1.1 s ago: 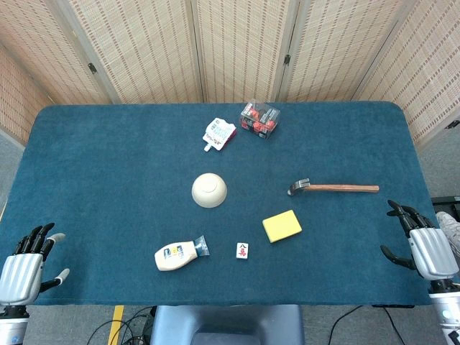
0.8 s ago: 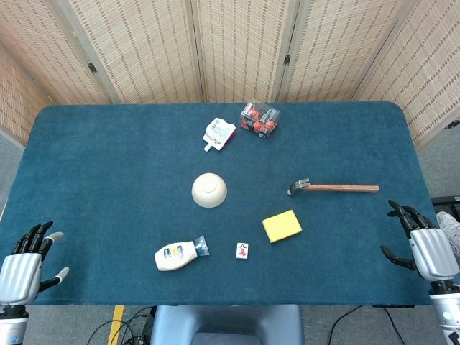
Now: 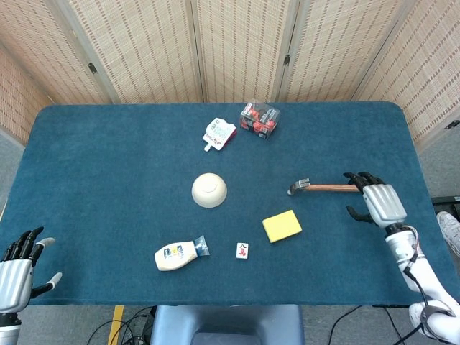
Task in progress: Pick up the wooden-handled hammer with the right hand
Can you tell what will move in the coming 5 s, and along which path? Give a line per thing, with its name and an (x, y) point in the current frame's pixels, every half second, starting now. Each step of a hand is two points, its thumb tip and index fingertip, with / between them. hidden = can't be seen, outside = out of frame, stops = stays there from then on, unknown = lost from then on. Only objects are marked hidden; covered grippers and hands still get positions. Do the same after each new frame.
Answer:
wooden-handled hammer: (332, 188) (332, 188) (332, 188) (332, 188) (332, 188) (333, 186) (335, 184) (340, 183) (341, 188) (337, 203) (328, 210)
left robot hand: (60, 274)/(55, 240) (55, 277)/(49, 243) (55, 277)/(48, 244) (53, 277)/(47, 244) (52, 277)/(45, 244) (51, 279)/(44, 245) (50, 280)/(43, 247) (50, 280)/(43, 247) (51, 280)/(44, 247) stops
right robot hand: (348, 207)/(348, 183) (329, 190)/(324, 167) (318, 191)/(314, 176) (315, 192)/(310, 180) (314, 192)/(310, 182) (314, 191)/(310, 183) (314, 190)/(310, 181) (315, 186)/(311, 178) (315, 191)/(310, 184) (309, 208)/(303, 201) (301, 218)/(294, 210)

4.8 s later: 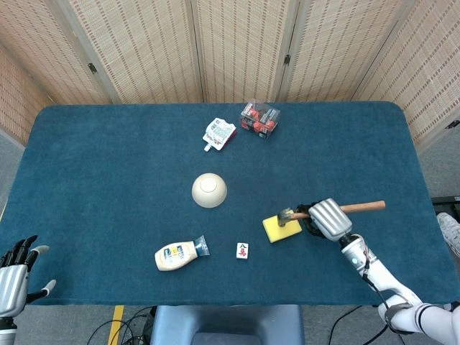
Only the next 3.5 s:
wooden-handled hammer: (331, 211) (324, 207) (323, 213) (329, 200) (319, 192) (310, 188) stops
left robot hand: (55, 281)/(48, 248) (52, 282)/(45, 249) (51, 284)/(43, 250) (53, 283)/(47, 249) (52, 282)/(46, 249) (53, 281)/(47, 247) (58, 277)/(52, 243) (61, 275)/(55, 241)
right robot hand: (304, 219)/(297, 211) (297, 215)/(291, 207) (298, 221)/(291, 213) (303, 204)/(298, 196) (305, 195)/(301, 171) (317, 194)/(317, 161) (356, 218)/(357, 193) (379, 231)/(381, 213)

